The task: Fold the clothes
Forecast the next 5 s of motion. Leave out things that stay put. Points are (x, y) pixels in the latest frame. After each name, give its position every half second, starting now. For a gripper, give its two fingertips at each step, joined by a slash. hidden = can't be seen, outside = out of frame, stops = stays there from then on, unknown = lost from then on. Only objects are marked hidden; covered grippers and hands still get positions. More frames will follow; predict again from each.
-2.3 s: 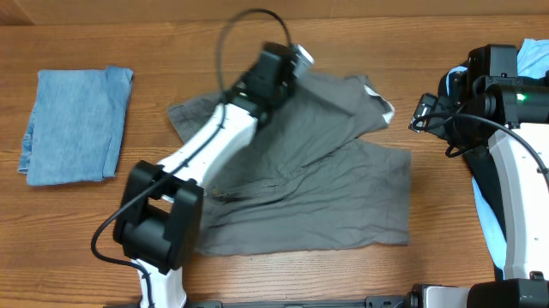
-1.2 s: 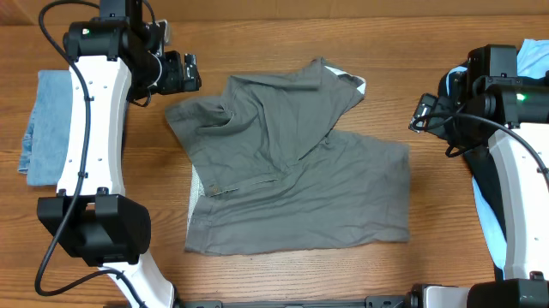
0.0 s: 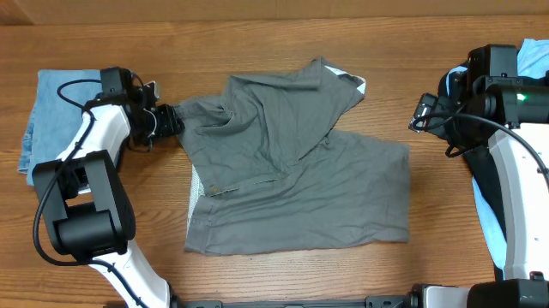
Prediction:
grey shorts: (287, 167) (285, 163) (283, 159) (282, 158) (282, 158) (282, 158) (282, 158) (283, 156) stops
robot's left gripper: (168, 132)/(183, 126) (180, 95)/(180, 95) (185, 73)/(196, 71) (144, 64)/(177, 48) (140, 86)/(173, 64) stops
robot's right gripper: (413, 123)/(457, 140) (413, 123)/(457, 140) (413, 123)/(457, 140) (413, 123)/(457, 140) (411, 84)/(450, 98) (320, 83)/(320, 83) (303, 88)/(303, 88) (323, 46)/(323, 46) (373, 55)/(379, 55) (359, 88)/(359, 88) (359, 102)/(359, 102)

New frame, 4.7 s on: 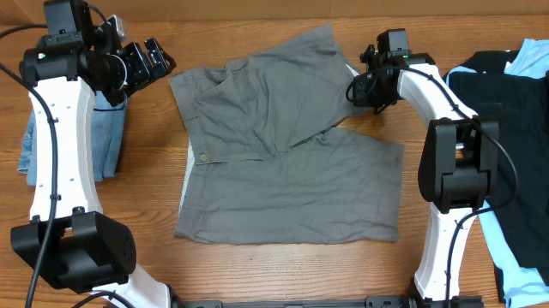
grey shorts: (284, 151) (284, 151) (284, 151) (285, 151) (302, 145) stops
robot's left gripper: (140, 86)/(173, 64) (140, 86)/(173, 64) (140, 86)/(173, 64) (140, 86)/(173, 64) (140, 86)/(173, 64) (140, 86)/(173, 64) (139, 87)/(173, 64) (135, 92)/(171, 69) (135, 146)/(173, 127) (154, 201)/(192, 184) (182, 219)/(214, 203)
robot's right gripper: (357, 100)/(357, 100) (360, 91)/(360, 91) (343, 78)/(343, 78) (352, 86)/(352, 86) (388, 100)/(388, 100) (453, 86)/(456, 88) (434, 168)/(439, 171) (400, 189)/(433, 217) (394, 196)/(419, 214) (389, 197)/(410, 211) (384, 197)/(399, 206)

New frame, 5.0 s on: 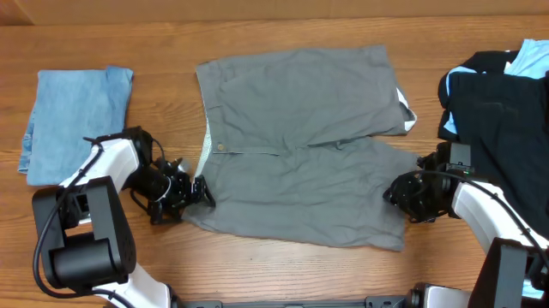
grey shorts: (302, 145) (302, 145) (302, 145) (302, 145) (302, 145) (297, 143) (291, 140) (287, 135) (285, 127) (284, 119) (278, 118)
robot's left gripper: (183, 221)/(214, 205) (195, 217)/(204, 213) (198, 216)/(201, 214) (194, 218)/(210, 208) (194, 218)/(209, 208) (191, 204)/(191, 204) (190, 195)/(191, 195) (177, 208)/(177, 208) (178, 191)/(178, 191) (161, 144)/(161, 144) (156, 136)/(156, 136)
robot's right gripper: (383, 197)/(398, 206) (376, 198)/(389, 205) (376, 211)/(400, 227) (372, 215)/(403, 241) (371, 238)/(391, 258) (380, 238)/(380, 238) (398, 195)/(398, 195) (408, 190)/(408, 190) (401, 136)/(401, 136) (381, 85)/(381, 85) (350, 73)/(350, 73)

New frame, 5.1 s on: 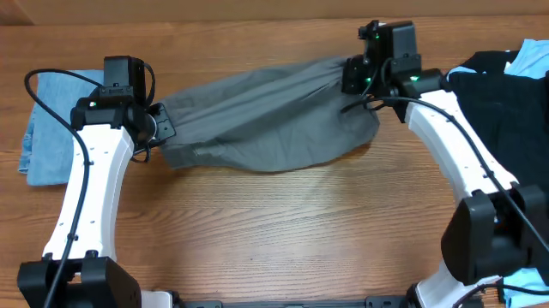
grey shorts: (277, 118) (276, 115) (265, 114) (262, 113) (273, 117) (290, 124) (297, 128) stops
robot's left gripper: (155, 136)/(155, 136) (161, 129)/(161, 129) (138, 79)/(178, 68) (197, 104)/(197, 104) (203, 118)/(204, 118) (210, 103)/(210, 103) (245, 94)/(245, 94) (250, 125)/(250, 125) (253, 118)/(253, 118) (247, 124)/(247, 124) (261, 97)/(262, 97)
robot's right gripper: (346, 72)/(346, 72) (337, 63)/(338, 63) (320, 45)/(357, 46) (339, 93)/(339, 93) (349, 136)/(349, 136) (380, 161)/(380, 161) (383, 142)/(383, 142) (342, 117)/(342, 117) (301, 154)/(301, 154) (320, 135)/(320, 135) (327, 123)/(327, 123)

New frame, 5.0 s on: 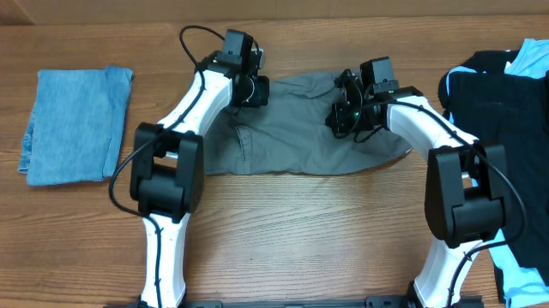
robot's left gripper: (261, 97)/(262, 97) (244, 82)/(244, 82) (215, 88)/(215, 88) (219, 115)/(220, 114) (220, 115)/(220, 115) (209, 61)/(209, 60) (224, 86)/(224, 86) (216, 100)/(223, 98) (213, 76)/(215, 75) (261, 137)/(261, 137) (258, 154)/(258, 154)
robot's right gripper: (327, 123)/(327, 123) (330, 139)/(330, 139) (325, 144)/(325, 144) (342, 117)/(342, 117) (358, 94)/(358, 94) (363, 82)/(363, 82) (350, 83)/(350, 83) (364, 104)/(365, 104) (357, 101)/(357, 101) (301, 123)/(301, 123) (302, 148)/(302, 148)

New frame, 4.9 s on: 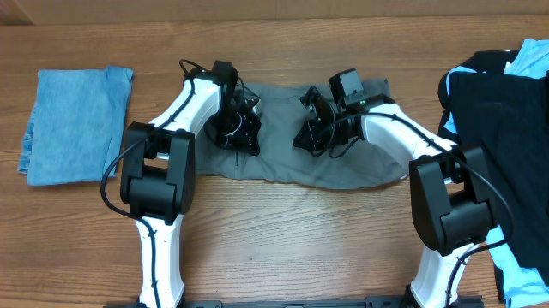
robot's left gripper: (258, 152)/(258, 152) (257, 157)/(257, 157) (257, 157)/(257, 157) (257, 157)/(258, 157) (257, 156)/(257, 156) (233, 83)/(245, 81) (191, 90)/(202, 87) (190, 103)/(206, 99) (159, 85)/(203, 72) (188, 151)/(224, 142) (195, 159)/(229, 150)
robot's right gripper: (296, 144)/(296, 144) (348, 138)/(348, 138) (348, 138)/(348, 138) (341, 169)/(341, 169) (380, 162)/(380, 162) (380, 94)/(380, 94) (384, 83)/(384, 83) (378, 99)/(378, 99) (400, 82)/(411, 86) (397, 112)/(405, 114) (326, 130)/(326, 130)

